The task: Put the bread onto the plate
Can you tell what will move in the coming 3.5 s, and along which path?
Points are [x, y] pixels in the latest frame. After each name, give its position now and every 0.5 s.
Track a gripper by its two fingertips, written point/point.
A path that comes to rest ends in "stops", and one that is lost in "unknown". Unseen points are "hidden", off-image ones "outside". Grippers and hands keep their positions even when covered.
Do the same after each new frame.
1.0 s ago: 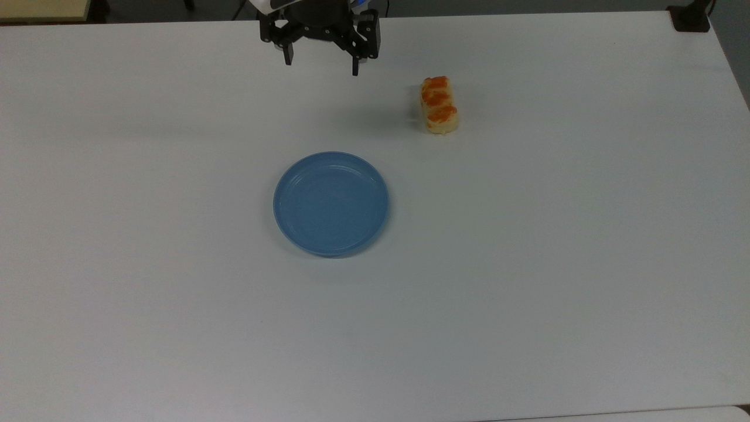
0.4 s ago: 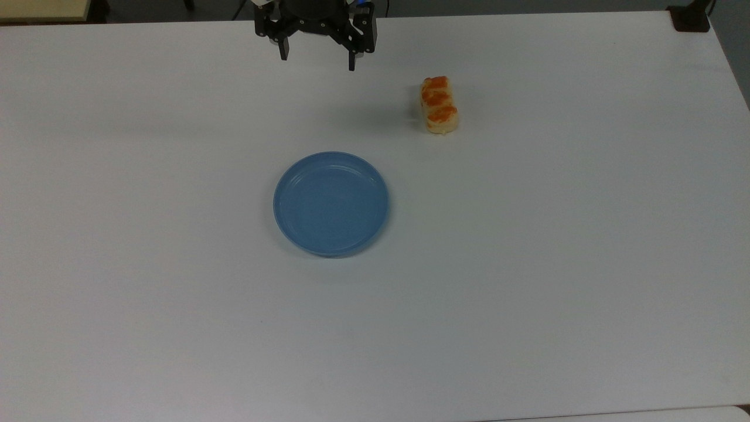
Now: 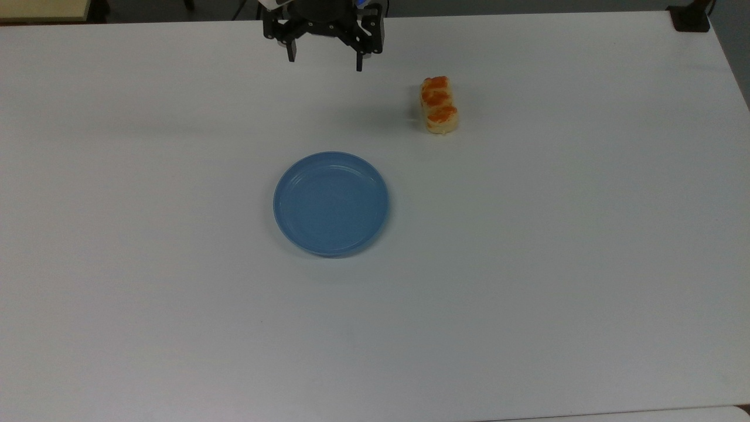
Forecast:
toasted bread roll: [439, 105] [439, 105] [439, 105] [439, 105] [430, 116] [354, 143] [334, 193] [336, 204]
robot gripper: [292, 61]/[359, 70] [358, 88]/[417, 89] [403, 98]/[454, 92] [420, 107]/[458, 100] [416, 116]/[446, 111] [339, 141]/[371, 137] [317, 192]/[353, 189] [302, 189]/[361, 193]

